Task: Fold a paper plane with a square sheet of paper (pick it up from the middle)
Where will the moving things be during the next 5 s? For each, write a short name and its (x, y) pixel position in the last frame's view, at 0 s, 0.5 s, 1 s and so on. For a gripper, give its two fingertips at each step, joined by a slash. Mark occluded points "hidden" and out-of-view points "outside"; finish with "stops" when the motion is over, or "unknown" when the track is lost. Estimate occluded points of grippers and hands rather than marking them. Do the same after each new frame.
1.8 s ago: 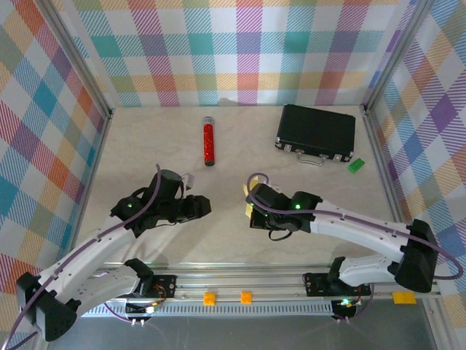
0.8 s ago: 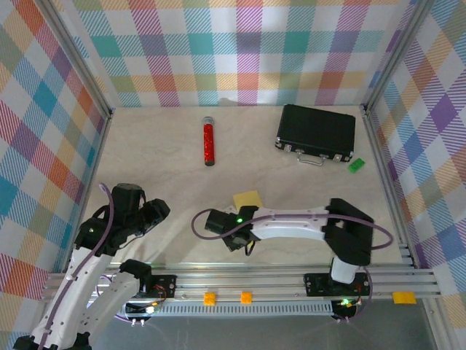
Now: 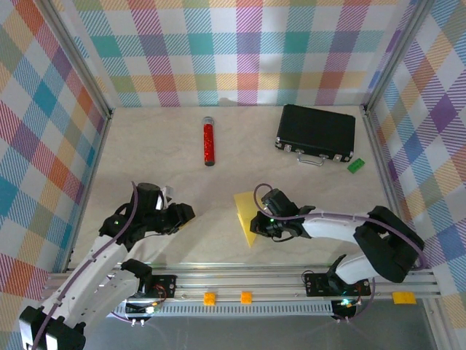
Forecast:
yellow folded paper: (249, 213) (244, 222) (245, 224) (245, 224) (245, 225) (244, 225) (244, 225) (243, 227) (243, 227) (246, 221) (246, 220)
robot's left gripper: (190, 219)/(195, 215) (205, 216)/(206, 214) (235, 212)/(235, 212) (239, 214)/(239, 213) (238, 217)/(238, 217) (239, 217)/(239, 217) (239, 218)/(239, 217) (238, 218)/(238, 218) (239, 217)/(239, 217) (237, 205)/(241, 204) (237, 227)/(237, 227)
robot's right gripper: (251, 229)/(252, 229) (241, 239)/(242, 240) (257, 219)/(261, 223) (258, 228)/(265, 234) (254, 231)/(262, 237) (248, 222)/(254, 228) (249, 218)/(254, 223) (249, 217)/(253, 221) (248, 218)/(250, 220) (253, 216)/(253, 217) (253, 214)/(255, 216)

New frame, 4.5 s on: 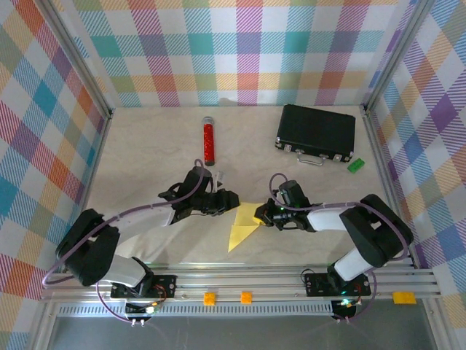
robot's left gripper: (237, 205)/(241, 204) (237, 227)/(237, 227) (235, 229)/(235, 229) (237, 227)/(243, 230) (234, 230)/(240, 237) (233, 228)/(238, 233) (233, 228)/(236, 232) (235, 229)/(237, 231) stops

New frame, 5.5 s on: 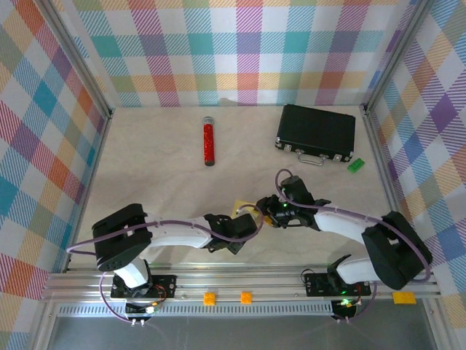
yellow folded paper: (242, 219) (244, 219) (241, 217) (242, 217) (244, 218) (241, 217) (239, 217) (237, 216) (235, 216) stops
robot's right gripper: (254, 210)/(261, 217) (261, 214)/(269, 221) (257, 218)/(260, 220) (247, 218)/(248, 218) (250, 216)/(250, 216) (244, 217)/(244, 217) (240, 216)/(240, 217) (237, 214)/(238, 215) (236, 215)/(237, 216) stops

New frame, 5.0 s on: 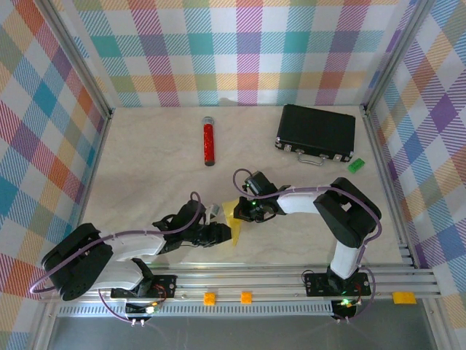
robot's left gripper: (227, 237)/(232, 235) (232, 236)/(235, 235) (235, 235)/(235, 235) (237, 240)/(237, 240) (240, 241)/(240, 241) (241, 242)/(241, 242) (243, 245)/(244, 245) (244, 248)/(245, 247) (243, 248)/(246, 247) (223, 232)/(227, 231) (234, 233)/(234, 233)

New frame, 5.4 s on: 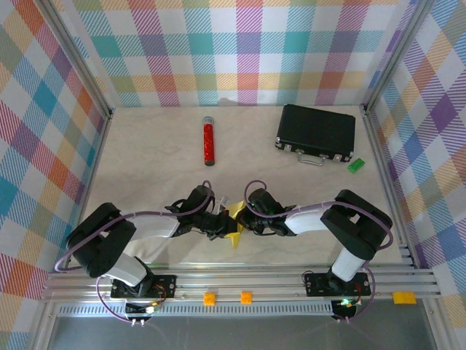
robot's left gripper: (240, 231)/(240, 231) (240, 238)/(241, 238) (241, 241)/(241, 241) (234, 245)/(234, 245) (232, 246)/(232, 246) (232, 246)/(232, 246) (232, 247)/(232, 247) (232, 247)/(232, 247) (235, 239)/(236, 239) (229, 251)/(229, 251) (222, 258)/(222, 258)
robot's right gripper: (237, 220)/(237, 220) (238, 220)/(238, 220) (239, 220)/(239, 220) (245, 214)/(247, 215) (243, 227)/(243, 227) (254, 217)/(255, 217) (264, 207)/(265, 208) (241, 220)/(242, 220) (244, 226)/(244, 226) stops

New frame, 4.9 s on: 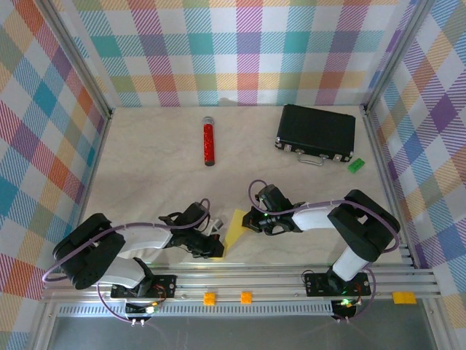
yellow folded paper: (239, 226) (238, 226) (238, 226) (239, 226) (239, 223) (231, 213) (224, 213) stops
robot's left gripper: (224, 257)/(224, 257) (219, 253)/(219, 253) (219, 232)/(223, 231) (227, 231)/(232, 230) (235, 232)/(236, 232) (223, 212)/(223, 212) (218, 216)/(219, 216) (214, 218)/(223, 219) (210, 220)/(223, 221) (216, 225)/(225, 226) (220, 227)/(222, 227)
robot's right gripper: (243, 225)/(243, 225) (242, 224)/(242, 224) (248, 216)/(253, 217) (252, 232)/(257, 234) (249, 233)/(254, 235) (244, 213)/(253, 219) (229, 215)/(233, 217) (228, 217)/(228, 218) stops

